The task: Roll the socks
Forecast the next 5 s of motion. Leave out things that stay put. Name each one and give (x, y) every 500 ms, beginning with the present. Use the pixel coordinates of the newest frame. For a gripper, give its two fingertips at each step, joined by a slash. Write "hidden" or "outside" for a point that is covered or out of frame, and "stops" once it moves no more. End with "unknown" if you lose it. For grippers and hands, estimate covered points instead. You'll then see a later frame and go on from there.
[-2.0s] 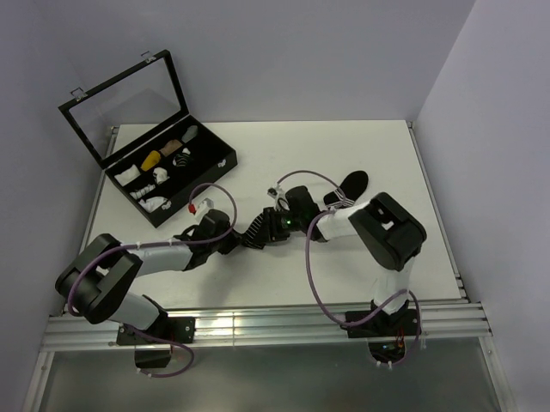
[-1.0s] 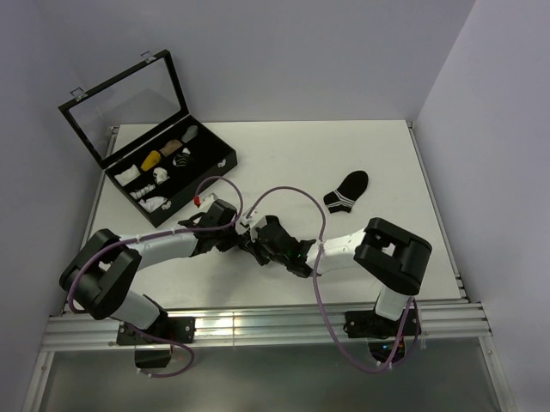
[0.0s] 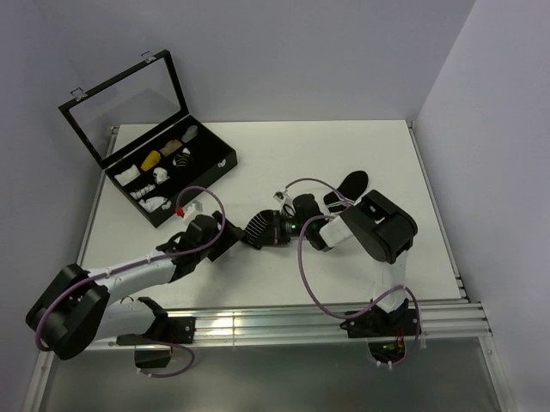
robot's left gripper: (227, 245)/(243, 232) (235, 240)/(247, 231) (243, 234)/(247, 231) (244, 234)/(245, 233) (242, 236)/(243, 235) (242, 236)/(243, 235) (224, 251)/(237, 240) (226, 247)/(241, 233) (235, 239)/(246, 230) (244, 234)/(244, 234) (242, 236)/(242, 236)
robot's right gripper: (255, 243)/(255, 243) (257, 242)/(257, 242) (258, 242)/(258, 242) (260, 231)/(265, 229) (251, 246)/(259, 240) (252, 249)/(255, 246) (253, 246)/(253, 246) (253, 246)/(253, 246) (255, 246)/(255, 246) (258, 244)/(261, 244) (250, 243)/(257, 237)

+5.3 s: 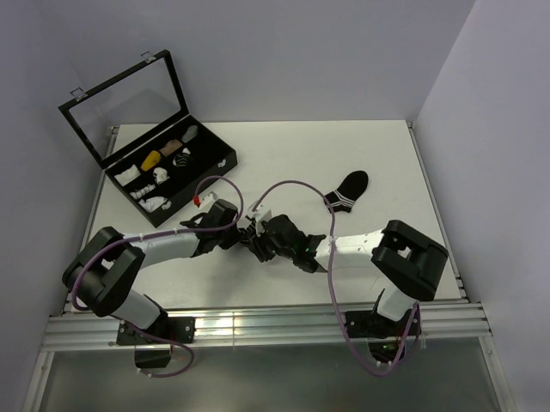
robot's left gripper: (242, 236)/(242, 236) (242, 236)/(242, 236) (226, 245)/(242, 232) (228, 245)/(242, 232) (234, 243)/(247, 231) (237, 239)/(249, 229) (245, 234)/(247, 233) (245, 234)/(246, 233) (245, 235)/(247, 234) (242, 236)/(247, 233) (228, 246)/(242, 235)
robot's right gripper: (250, 248)/(257, 241) (252, 247)/(253, 245) (251, 246)/(251, 246) (254, 244)/(254, 244) (256, 243)/(256, 243) (257, 242)/(257, 242) (260, 239)/(261, 240) (259, 237)/(267, 232) (256, 247)/(263, 240) (257, 242)/(257, 242) (251, 244)/(251, 244)

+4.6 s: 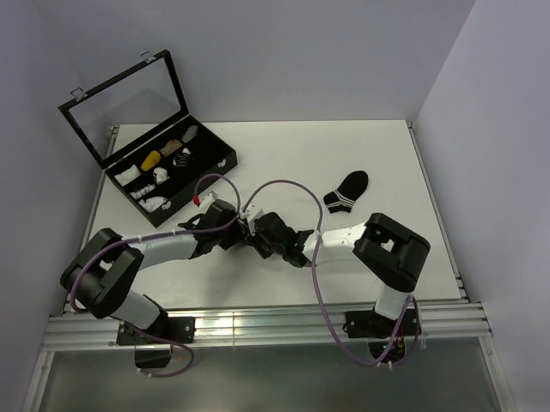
robot's left gripper: (239, 238)/(248, 232) (226, 246)/(240, 235) (226, 246)/(240, 234) (230, 242)/(238, 233) (241, 233)/(242, 232) (241, 235)/(242, 234) (240, 236)/(241, 235) (240, 236)/(241, 235) (225, 245)/(239, 235) (222, 245)/(236, 234) (227, 245)/(240, 234)
robot's right gripper: (255, 244)/(255, 244) (251, 244)/(251, 244) (251, 244)/(251, 244) (252, 245)/(252, 245) (256, 246)/(261, 245) (259, 240)/(268, 235) (245, 249)/(254, 240) (249, 246)/(254, 240) (245, 243)/(245, 243) (246, 249)/(246, 249) (249, 247)/(249, 247)

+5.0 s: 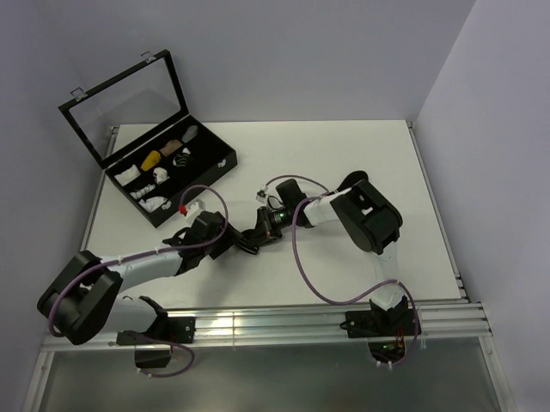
robot's left gripper: (227, 244)/(241, 234) (236, 239)/(241, 236) (242, 236)/(245, 234) (245, 236)/(248, 234) (246, 235)/(249, 234) (224, 243)/(240, 232) (225, 246)/(238, 236) (233, 240)/(242, 233) (240, 235)/(243, 232) stops
robot's right gripper: (249, 247)/(249, 247) (251, 245)/(251, 246) (255, 235)/(261, 232) (256, 246)/(263, 240) (257, 246)/(257, 245) (251, 245)/(251, 245) (249, 247)/(249, 247) (249, 246)/(249, 246) (252, 244)/(260, 239) (249, 249)/(258, 238) (253, 248)/(253, 248)

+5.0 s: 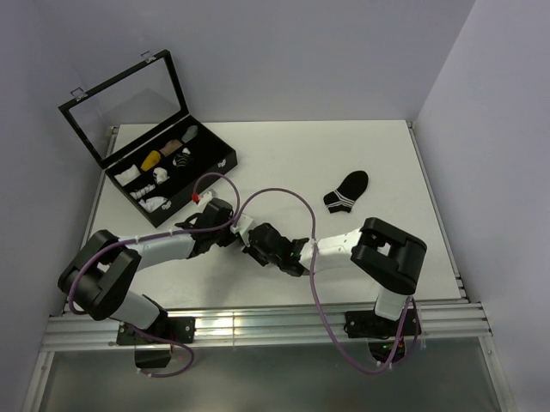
black sock with thin white stripes: (242, 233) (244, 232) (246, 235) (247, 236) (251, 237) (254, 235) (256, 234) (257, 233) (249, 232) (225, 206) (196, 164)
robot's left gripper: (239, 235)/(243, 233) (225, 242)/(240, 231) (228, 245)/(242, 233) (240, 235)/(252, 223) (243, 235)/(255, 222) (251, 230)/(262, 221) (249, 232)/(263, 225) (253, 230)/(256, 229) (247, 229)/(250, 228) (224, 204)/(227, 203) (187, 145)/(190, 144)
robot's right gripper: (253, 248)/(253, 248) (253, 243)/(253, 243) (251, 244)/(251, 244) (251, 243)/(251, 243) (254, 244)/(254, 244) (257, 241)/(257, 241) (258, 239)/(258, 239) (258, 237)/(260, 239) (282, 219)/(294, 221) (322, 205)/(348, 205) (345, 192)/(375, 192)

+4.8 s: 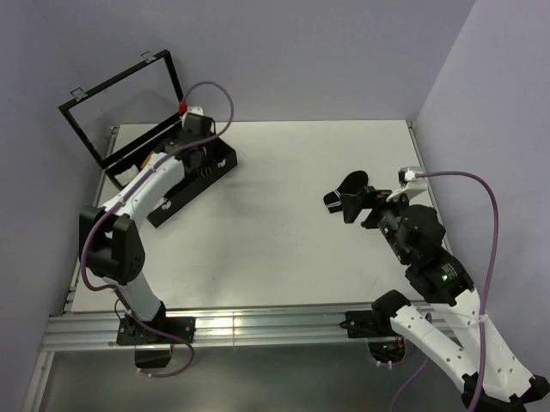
black sock with thin white stripes: (204, 170) (180, 153) (179, 165) (177, 177) (174, 185) stops
robot's left gripper: (200, 161)/(204, 160) (177, 143)/(180, 143) (176, 154)/(179, 154) (175, 171)/(178, 171) (175, 179)/(178, 179) (175, 186)/(178, 187) (177, 189)/(179, 190) (172, 188)/(182, 189) (167, 186)/(181, 186) (139, 158)/(163, 151) (133, 195)/(161, 182)
robot's right gripper: (342, 194)/(371, 194) (342, 185)/(373, 184) (332, 180)/(363, 177) (327, 177)/(358, 173) (329, 177)/(360, 173) (330, 178)/(361, 174) (330, 179)/(360, 174) (329, 180)/(360, 175) (329, 183)/(358, 178) (322, 179)/(352, 176) (318, 191)/(341, 197)

